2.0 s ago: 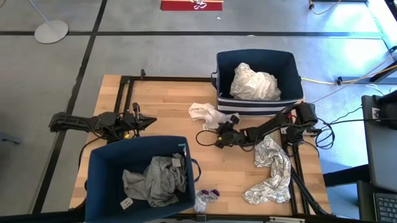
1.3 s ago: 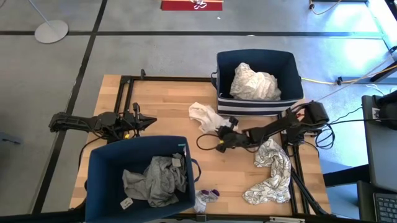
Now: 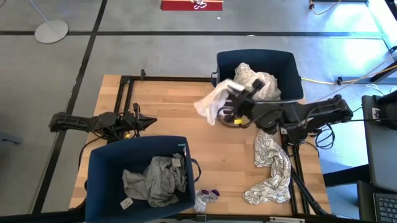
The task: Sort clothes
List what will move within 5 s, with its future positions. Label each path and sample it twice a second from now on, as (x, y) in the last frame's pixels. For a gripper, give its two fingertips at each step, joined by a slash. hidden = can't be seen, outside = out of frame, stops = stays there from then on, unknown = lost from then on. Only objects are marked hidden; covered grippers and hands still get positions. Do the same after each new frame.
white cloth: (216, 100) (240, 67) (247, 71) (255, 76) (261, 79) (262, 79) stops
robot's right gripper: (226, 88)/(227, 87) (261, 50)/(263, 49) (272, 58)/(273, 57) (268, 71)/(269, 70) (267, 71)/(277, 66) (259, 93)/(269, 87) (256, 123)/(265, 116) (259, 152)/(268, 146) (266, 158)/(276, 154) (265, 159)/(272, 156) (260, 155)/(262, 154)

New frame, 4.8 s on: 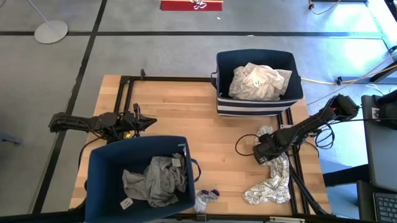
white patterned garment: (271, 170) (258, 167) (236, 151) (223, 95) (250, 63) (259, 53) (251, 77) (245, 85) (245, 84) (241, 83) (240, 84)
robot's right gripper: (268, 156)/(269, 155) (247, 152)/(247, 152) (230, 131)/(231, 131) (233, 86)/(233, 85) (264, 26)/(265, 25) (266, 30)/(267, 29) (263, 66)/(264, 65) (252, 76)/(253, 75) (248, 78)/(256, 71) (236, 100)/(243, 90) (223, 142)/(226, 130)

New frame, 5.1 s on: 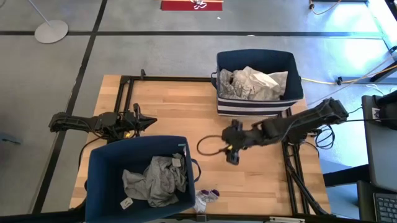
gray and purple socks: (205, 199) (205, 199) (204, 200) (204, 198) (207, 189) (217, 163) (206, 140) (175, 146) (173, 155) (171, 160) (171, 160)
robot's right gripper: (219, 149)/(222, 137) (211, 178)/(210, 166) (203, 196)/(201, 184) (203, 195)/(202, 190) (206, 185)/(206, 184) (220, 159)/(220, 159) (214, 130)/(214, 129) (177, 141)/(177, 139) (168, 151)/(168, 141) (188, 149)/(189, 136) (211, 146)/(212, 139)

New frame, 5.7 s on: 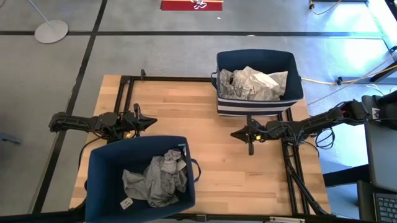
robot's right gripper: (230, 135)/(230, 134) (241, 134)/(241, 134) (250, 129)/(250, 129) stops

